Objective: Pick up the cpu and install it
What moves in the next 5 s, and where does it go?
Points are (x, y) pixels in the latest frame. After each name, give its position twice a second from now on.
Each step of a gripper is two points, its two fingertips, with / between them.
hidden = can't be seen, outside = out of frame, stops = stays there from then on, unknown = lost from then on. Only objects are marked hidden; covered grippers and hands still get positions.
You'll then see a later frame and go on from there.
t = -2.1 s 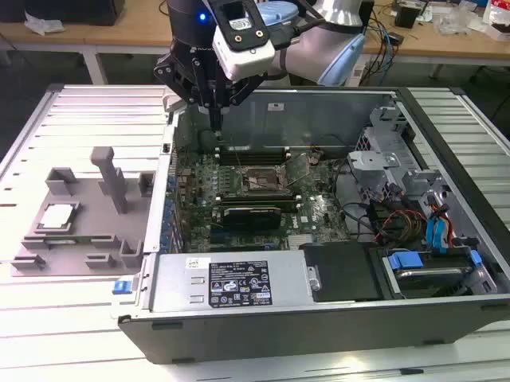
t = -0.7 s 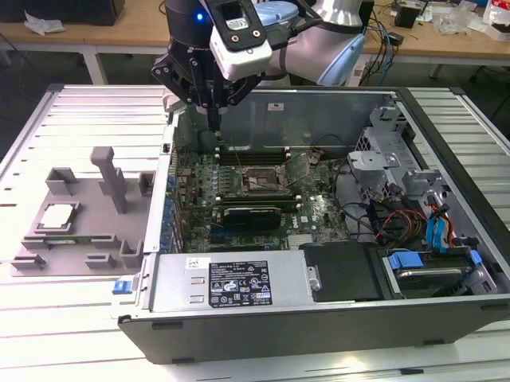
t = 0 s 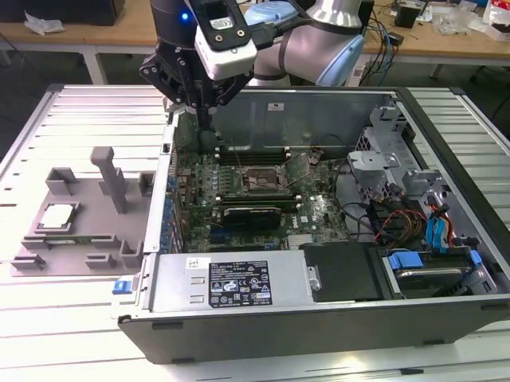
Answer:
gripper: (207, 132)/(207, 132) (203, 132)/(202, 132) (195, 132)/(194, 132) (186, 132)/(186, 132) (176, 132)/(175, 132) (167, 132)/(167, 132) (157, 132)/(156, 132) (144, 132)/(144, 132) (135, 131)/(135, 131) (128, 131)/(127, 131) (120, 131)/(119, 131)

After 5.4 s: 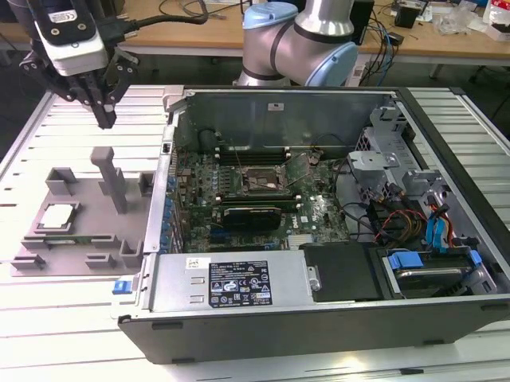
gripper: (114, 131)/(114, 131) (100, 131)/(99, 131) (92, 131)/(92, 130) (84, 131)/(83, 131) (73, 131)/(73, 131) (63, 131)/(63, 131) (51, 132)/(51, 132) (47, 138)/(47, 138) (42, 146)/(42, 146) (39, 151)/(39, 151) (37, 156)/(37, 156)

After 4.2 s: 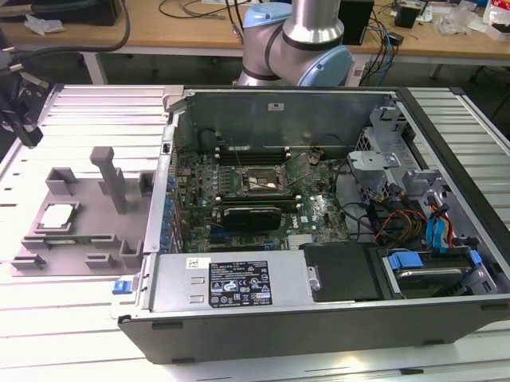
gripper: (41, 147)/(41, 147) (38, 153)/(38, 153) (37, 159)/(36, 159) (37, 164)/(36, 164) (37, 164)/(36, 164) (37, 164)/(36, 164) (37, 164)/(36, 164) (40, 170)/(39, 170) (42, 174)/(41, 174) (44, 178)/(44, 178) (47, 182)/(46, 182)

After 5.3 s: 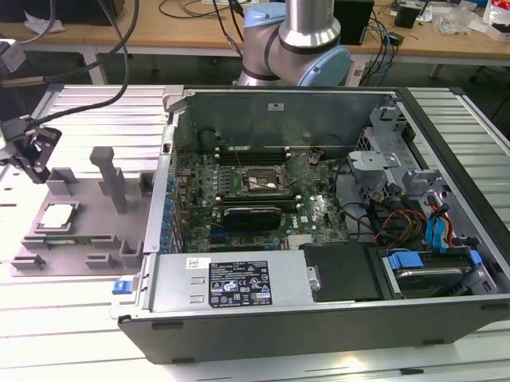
gripper: (49, 184)/(48, 184) (52, 189)/(51, 189) (55, 195)/(55, 195) (55, 200)/(55, 200) (56, 203)/(55, 203) (57, 204)/(56, 204) (58, 209)/(57, 209) (57, 213)/(57, 213) (58, 217)/(57, 217) (58, 217)/(58, 217) (65, 217)/(51, 217)

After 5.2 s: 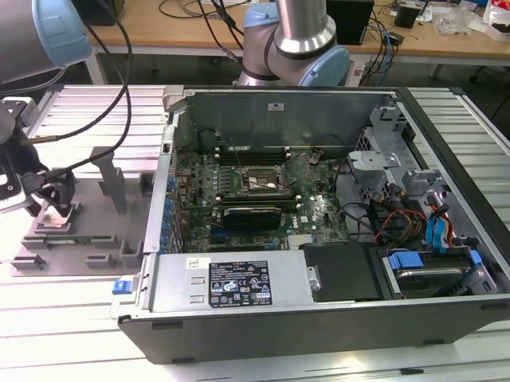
gripper: (68, 216)/(47, 216) (73, 216)/(41, 216) (77, 219)/(45, 218) stops

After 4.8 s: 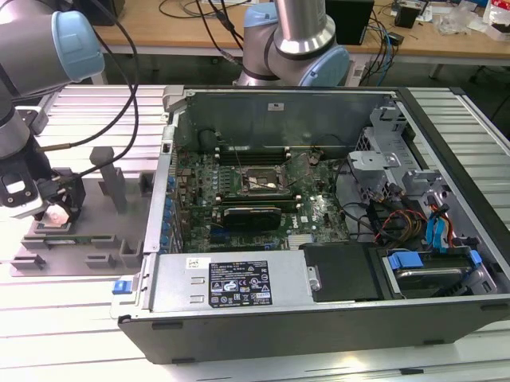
silver square CPU: (57, 216) (57, 216) (57, 216) (56, 215) (54, 211) (50, 205) (45, 199) (37, 189) (31, 181) (28, 177) (27, 175)
gripper: (80, 219)/(48, 219) (80, 219)/(48, 219) (79, 219)/(48, 219) (77, 219)/(51, 220) (75, 217)/(49, 217) (71, 210)/(44, 210) (67, 204)/(40, 204) (60, 194)/(31, 194) (56, 187)/(27, 187) (54, 185)/(25, 185) (52, 181)/(22, 181)

